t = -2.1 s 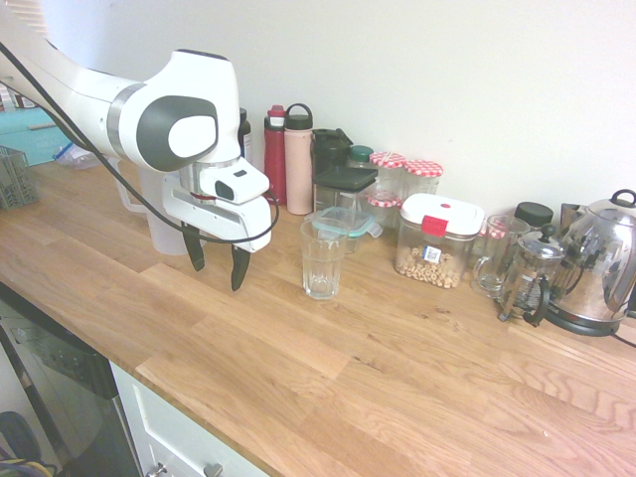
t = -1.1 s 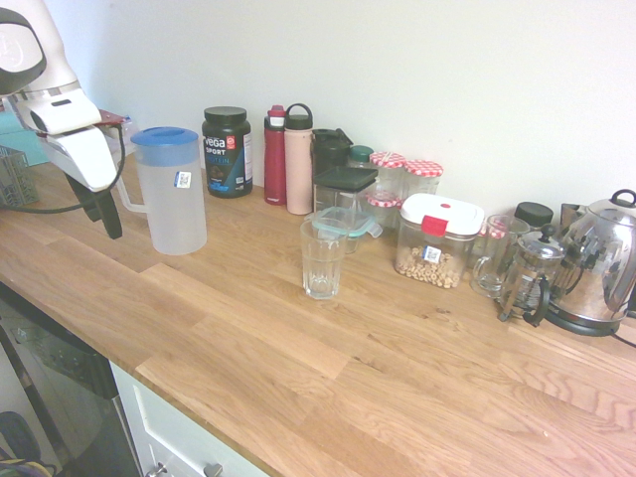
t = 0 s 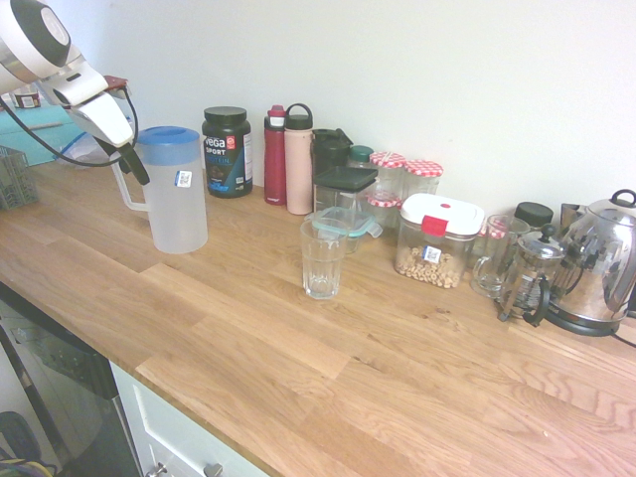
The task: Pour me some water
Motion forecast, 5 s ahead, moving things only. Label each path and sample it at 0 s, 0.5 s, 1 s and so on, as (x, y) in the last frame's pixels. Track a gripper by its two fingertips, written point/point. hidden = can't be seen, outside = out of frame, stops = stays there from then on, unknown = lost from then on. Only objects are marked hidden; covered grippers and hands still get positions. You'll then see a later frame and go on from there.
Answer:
clear pitcher with blue lid: (171, 189) (174, 187) (174, 185) (173, 184) (161, 189) (142, 198) (181, 230) (251, 275) (312, 273) (353, 248) (355, 251)
gripper: (144, 175)/(127, 165) (149, 179)/(136, 172) (146, 178)/(140, 174) (140, 176)/(138, 174) (130, 171)/(126, 170) (93, 176)/(88, 175) (141, 209)/(135, 208) (230, 268)/(222, 266) (332, 277)/(323, 275) (358, 232)/(350, 232) (360, 216)/(352, 218)

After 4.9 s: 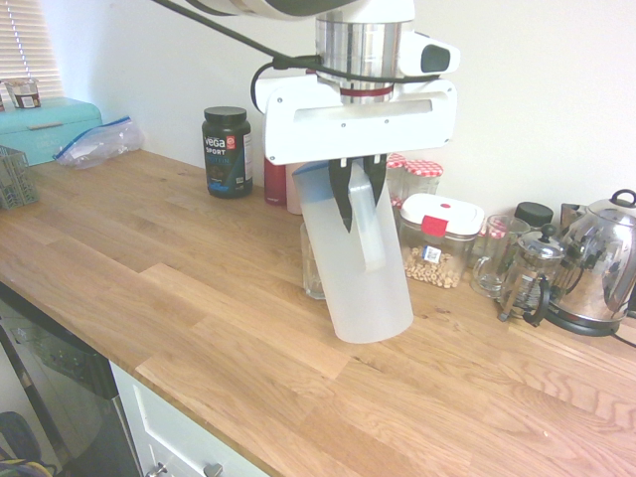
clear pitcher with blue lid: (354, 248) (361, 268) (372, 261) (377, 256) (385, 247) (381, 238) (374, 223) (362, 231) (381, 243) (361, 209) (304, 163)
gripper: (359, 218)/(352, 219) (359, 228)/(352, 230) (369, 217)/(363, 219) (369, 205)/(363, 208) (374, 196)/(368, 199) (376, 193)/(370, 195) (373, 188)/(366, 190) (338, 212)/(331, 212) (359, 232)/(352, 231) (336, 187)/(330, 185) (250, 141)/(246, 140)

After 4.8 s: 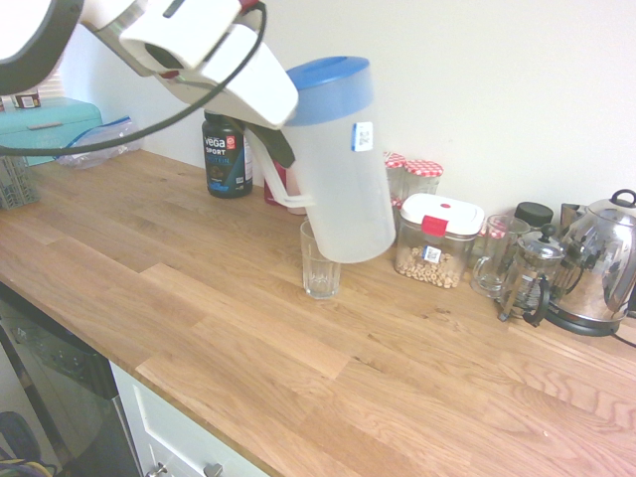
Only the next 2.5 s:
clear pitcher with blue lid: (333, 159) (261, 168) (188, 177) (147, 182) (169, 180) (180, 179)
gripper: (290, 158)/(285, 156) (195, 134)/(191, 133) (112, 159)/(108, 158) (113, 168)/(108, 168) (154, 167)/(150, 167) (151, 172)/(147, 171)

